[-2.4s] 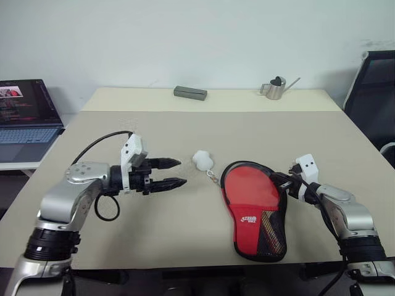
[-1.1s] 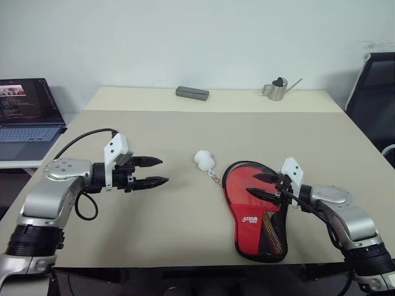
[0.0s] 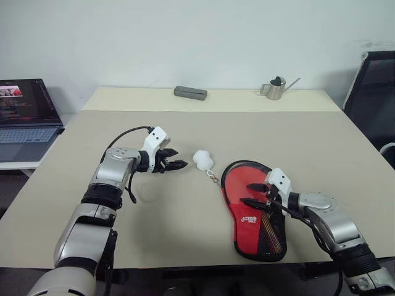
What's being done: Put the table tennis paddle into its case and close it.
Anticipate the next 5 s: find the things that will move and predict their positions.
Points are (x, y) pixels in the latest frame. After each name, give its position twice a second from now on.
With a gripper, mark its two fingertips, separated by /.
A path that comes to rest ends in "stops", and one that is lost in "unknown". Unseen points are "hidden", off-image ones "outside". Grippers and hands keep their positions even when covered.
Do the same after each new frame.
white plush duck keychain: (203, 161) (203, 161) (204, 161) (204, 161) (206, 160) (210, 156) (215, 152) (218, 150) (217, 148) (216, 147) (215, 145)
left gripper: (178, 152)/(188, 163) (183, 151)/(196, 163) (189, 149)/(203, 160) (197, 153)/(207, 161) (203, 157)/(210, 161) (209, 154)/(214, 157) (214, 150)/(219, 153) (218, 147)/(221, 150) (217, 146)/(221, 148) (216, 144)/(220, 146) (216, 141)/(220, 143)
right gripper: (246, 186)/(239, 199) (241, 182)/(233, 195) (239, 182)/(231, 194) (236, 182)/(228, 194) (236, 182)/(227, 193) (237, 180)/(227, 191) (238, 178)/(228, 188) (239, 179)/(229, 190) (243, 185)/(233, 196) (246, 190)/(236, 202) (248, 196)/(239, 210)

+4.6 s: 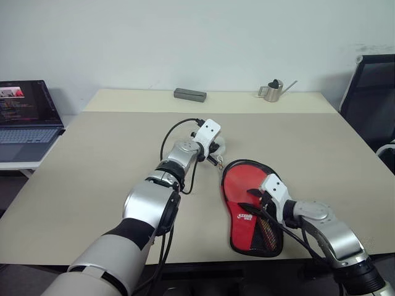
red and black paddle case: (253, 207) (252, 205) (253, 205) (256, 205) (255, 205) (254, 204) (245, 202) (246, 203) (251, 204) stops
white plush duck keychain: (216, 147) (215, 145) (220, 145) (222, 146) (215, 147) (209, 148) (194, 147) (190, 160) (202, 171) stops
left gripper: (216, 144)/(220, 146) (216, 141)/(220, 142) (218, 141)/(221, 144) (219, 142)/(222, 145) (214, 144)/(217, 146) (209, 145)/(212, 147) (193, 145)/(197, 149) (182, 154)/(189, 166) (176, 153)/(179, 168) (201, 154)/(201, 171) (221, 163)/(217, 183)
right gripper: (246, 191)/(237, 203) (249, 197)/(239, 211) (250, 198)/(240, 212) (252, 199)/(241, 213) (251, 199)/(240, 212) (249, 199)/(238, 212) (242, 194)/(233, 207) (246, 191)/(236, 201) (259, 184)/(249, 193) (272, 189)/(264, 195) (279, 195)/(271, 199)

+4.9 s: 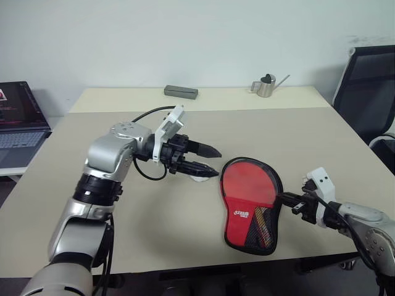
red and black paddle case: (251, 204) (252, 204) (251, 204) (248, 204) (239, 210) (236, 219) stops
left gripper: (222, 155)/(219, 174) (205, 184)/(199, 206) (193, 191)/(187, 215) (186, 193)/(181, 217) (179, 204)/(174, 230) (178, 210)/(172, 237) (178, 207)/(173, 234) (167, 194)/(167, 217) (156, 176)/(160, 194) (161, 168)/(168, 183) (172, 159)/(181, 176)
right gripper: (281, 193)/(276, 197) (282, 191)/(271, 196) (279, 188)/(269, 190) (274, 187)/(268, 189) (265, 189)/(260, 193) (261, 197)/(256, 200) (263, 194)/(258, 197) (252, 177)/(245, 189) (231, 173)/(222, 193) (223, 179)/(213, 199) (223, 182)/(211, 200)

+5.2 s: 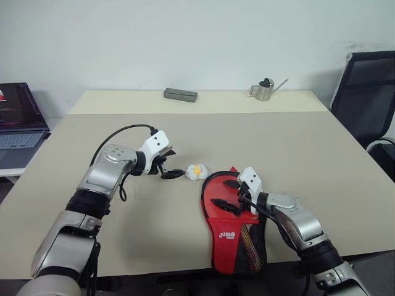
red and black paddle case: (236, 221) (236, 221) (237, 221) (237, 221) (238, 221) (239, 221) (240, 218) (243, 216) (247, 212) (249, 213) (251, 212)
white plush duck keychain: (197, 172) (197, 172) (199, 174) (199, 171) (200, 168) (202, 165) (204, 161) (208, 156) (219, 151) (226, 154) (229, 154)
left gripper: (176, 153)/(186, 173) (194, 160)/(198, 181) (199, 168)/(204, 182) (199, 166)/(204, 177) (200, 165)/(204, 172) (202, 163)/(205, 167) (203, 158)/(206, 162) (206, 154)/(209, 157) (217, 149)/(220, 152) (224, 152)/(227, 155) (227, 151)/(230, 154)
right gripper: (222, 182)/(210, 200) (221, 181)/(208, 198) (226, 183)/(211, 198) (228, 183)/(211, 197) (229, 183)/(212, 196) (232, 184)/(213, 196) (233, 189)/(214, 203) (238, 194)/(218, 209) (244, 198)/(223, 213) (246, 201)/(226, 216) (249, 204)/(228, 219)

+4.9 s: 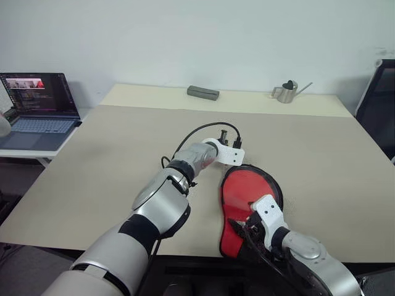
red and black paddle case: (251, 212) (251, 212) (239, 213) (233, 214) (234, 216) (238, 217) (239, 217) (241, 217) (240, 217) stops
white plush duck keychain: (229, 154) (229, 152) (208, 149) (199, 149) (200, 150) (204, 149) (204, 149) (207, 149) (205, 149) (203, 150) (201, 151)
left gripper: (227, 152)/(230, 155) (227, 150)/(230, 153) (204, 143)/(207, 153) (183, 149)/(189, 165) (168, 166)/(173, 185) (181, 164)/(186, 186) (201, 165)/(206, 190) (227, 173)/(232, 199) (233, 182)/(239, 207) (231, 183)/(240, 207) (230, 184)/(239, 207)
right gripper: (249, 203)/(228, 219) (250, 205)/(229, 220) (237, 201)/(219, 218) (230, 199)/(213, 216) (230, 201)/(216, 219) (239, 193)/(231, 216) (265, 189)/(259, 211) (282, 160)/(272, 181) (273, 123)/(259, 140) (229, 124)/(219, 142) (198, 135)/(191, 153)

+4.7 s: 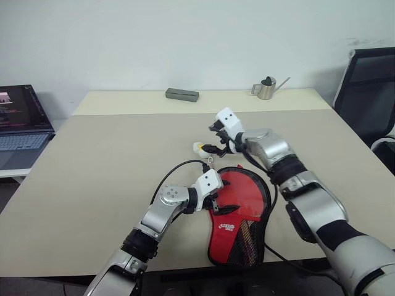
white plush duck keychain: (202, 150) (200, 152) (197, 154) (202, 155) (218, 152) (215, 151) (214, 152) (214, 154) (218, 153) (229, 150) (230, 150)
left gripper: (231, 183)/(240, 207) (229, 184)/(239, 208) (222, 186)/(233, 210) (218, 186)/(231, 210) (218, 186)/(230, 210) (220, 186)/(231, 208) (219, 185)/(231, 208) (217, 185)/(230, 208) (217, 185)/(230, 208) (224, 185)/(237, 207) (237, 186)/(246, 211)
right gripper: (209, 128)/(201, 147) (190, 141)/(185, 156) (194, 150)/(189, 161) (202, 153)/(198, 157) (219, 142)/(216, 148) (209, 118)/(208, 133) (209, 135)/(208, 148) (210, 149)/(208, 159) (218, 152)/(215, 156) (228, 149)/(226, 152) (230, 149)/(227, 152)

